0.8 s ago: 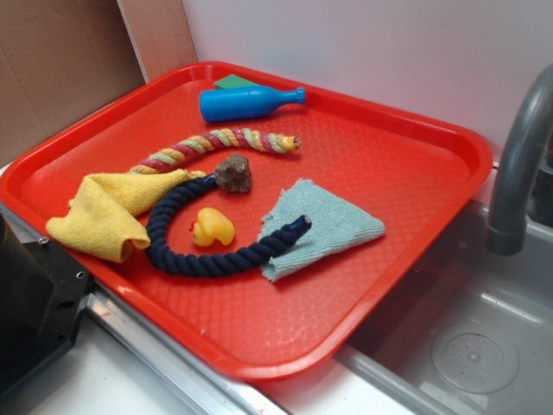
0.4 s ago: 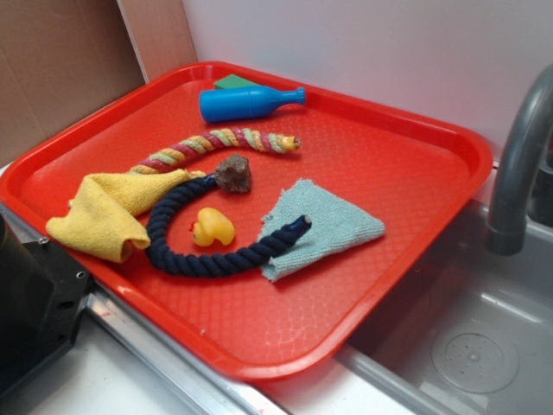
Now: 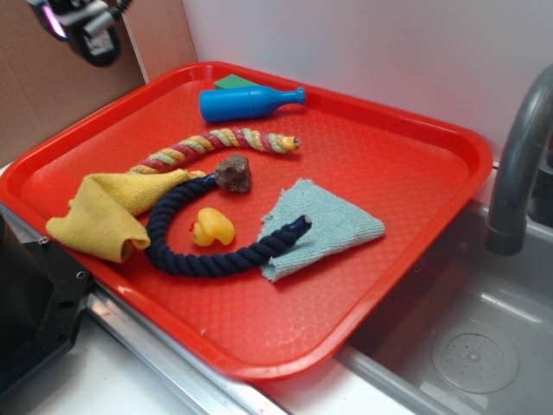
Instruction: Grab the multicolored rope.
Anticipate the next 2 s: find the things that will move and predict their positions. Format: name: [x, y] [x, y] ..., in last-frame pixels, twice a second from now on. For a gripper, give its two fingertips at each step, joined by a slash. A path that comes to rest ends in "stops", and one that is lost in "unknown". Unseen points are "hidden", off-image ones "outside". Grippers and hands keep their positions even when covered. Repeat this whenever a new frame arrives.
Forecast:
robot's right gripper: [81, 44]/[113, 62] [159, 117]/[186, 138] [176, 145]/[204, 170] [178, 158]/[200, 177] [175, 162]/[187, 173]

